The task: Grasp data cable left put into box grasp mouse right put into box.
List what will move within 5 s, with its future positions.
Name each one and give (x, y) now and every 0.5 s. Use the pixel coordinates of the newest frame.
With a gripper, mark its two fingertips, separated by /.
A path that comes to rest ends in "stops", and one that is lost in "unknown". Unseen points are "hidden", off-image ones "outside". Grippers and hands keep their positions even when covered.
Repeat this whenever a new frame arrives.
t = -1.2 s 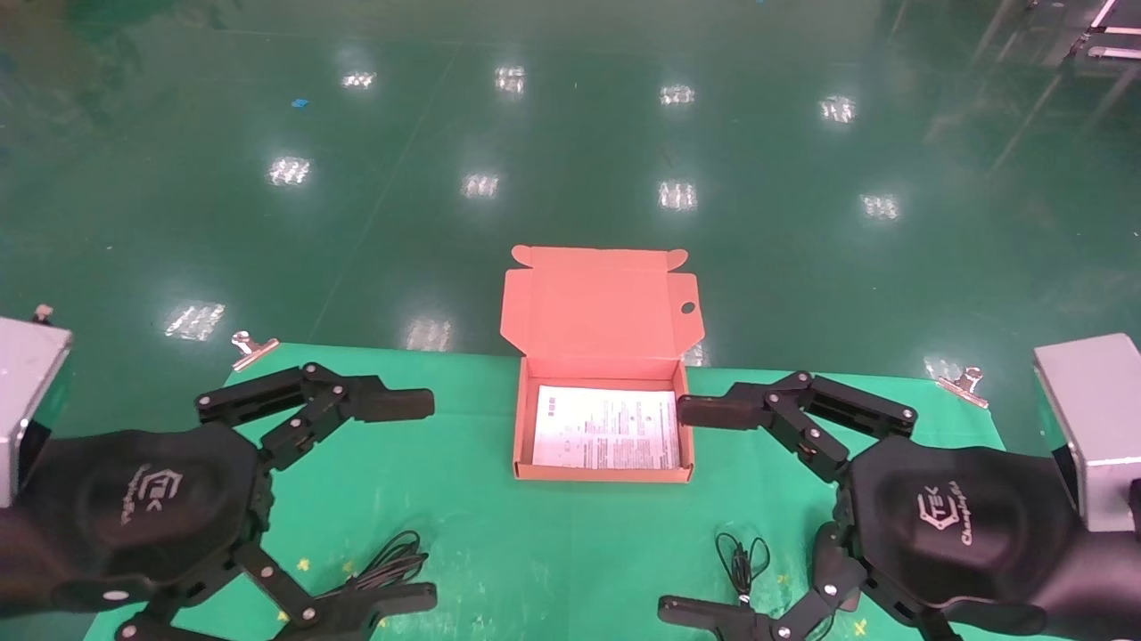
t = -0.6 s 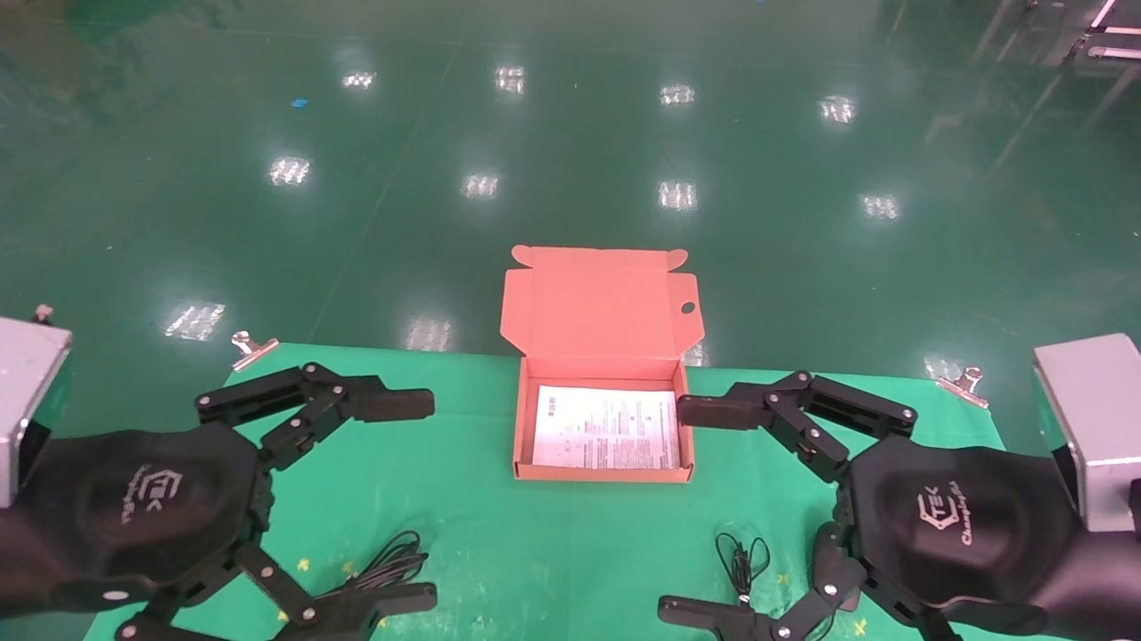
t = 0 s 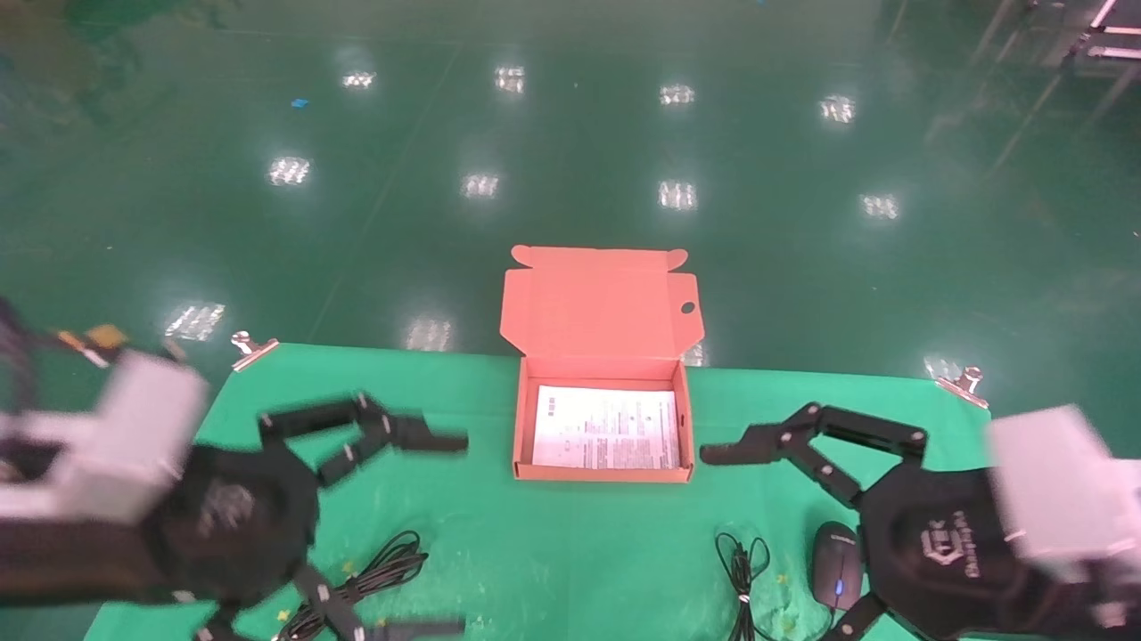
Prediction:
coiled black data cable: (351, 589) (351, 589) (351, 589) (351, 589) (351, 589) (352, 590) (354, 591) (355, 592) (347, 559) (322, 475) (340, 390)
black wired mouse: (836, 564) (836, 564) (836, 564) (836, 564) (836, 564) (836, 565) (834, 565) (833, 566) (833, 553) (833, 521) (768, 441)
robot's left gripper: (446, 615)/(454, 473) outside/(436, 540) (376, 639)/(387, 555) (357, 639)/(356, 567) (350, 639)/(345, 569) outside/(347, 572) (353, 637)/(349, 578) (356, 623)/(354, 593) (340, 600)/(340, 589) (319, 461)/(321, 451) (390, 309)/(390, 300)
robot's right gripper: (717, 629)/(710, 483) outside/(756, 541) (833, 607)/(768, 544) (794, 615)/(736, 562) (786, 628)/(730, 578) (777, 632)/(724, 583) (770, 626)/(727, 587) (755, 614)/(737, 597) (765, 597)/(759, 592) (818, 402)/(814, 397) (698, 169)/(694, 164)

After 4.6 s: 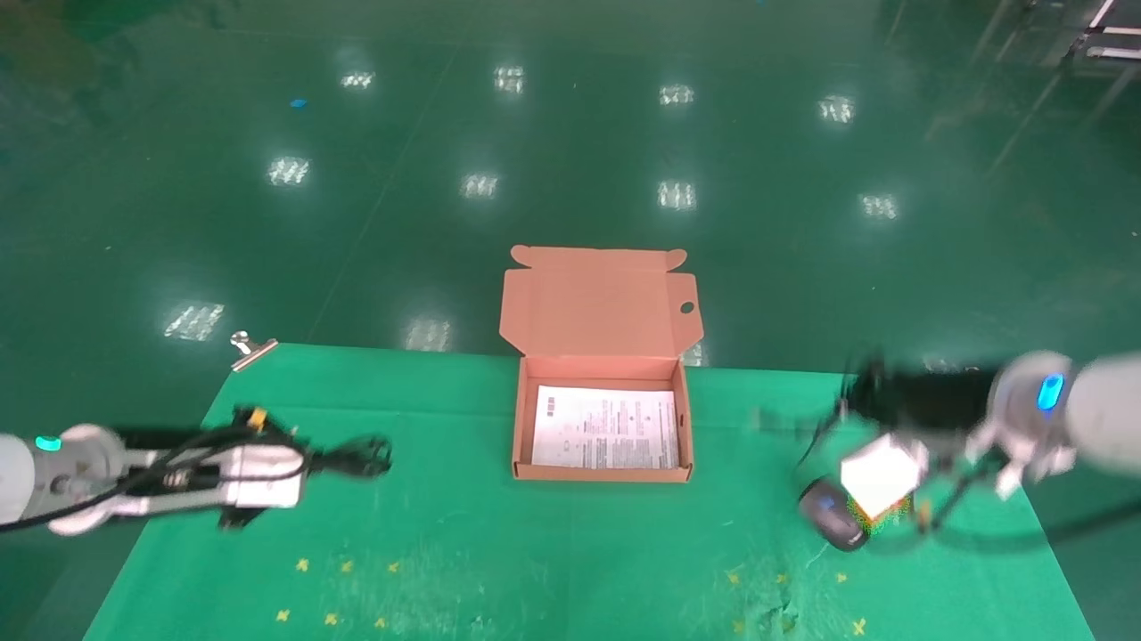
coiled black data cable: (317, 458) (346, 373) (374, 288) (337, 270) (304, 280) (303, 280) (303, 280) (414, 317) (540, 370) (603, 422) (604, 424)
black wired mouse: (833, 515) (752, 423) (671, 331) (612, 322) (600, 380) (608, 407) stops
robot's left gripper: (332, 423)/(334, 414) (398, 291)/(398, 282) (389, 267)/(388, 258) (331, 287)/(330, 277) (295, 298)/(294, 288) (294, 299)/(294, 289) (304, 304)/(304, 295) (401, 332)/(402, 323) (519, 368)/(520, 360) (577, 419)/(579, 411) (581, 429)/(584, 420)
robot's right gripper: (809, 345)/(805, 340) (667, 148)/(664, 142) (613, 143)/(610, 138) (628, 188)/(625, 183) (623, 252)/(620, 247) (616, 350)/(613, 345) (604, 367)/(602, 362) (628, 360)/(623, 344) (762, 333)/(753, 289) (808, 345)/(797, 282) (809, 349)/(798, 282)

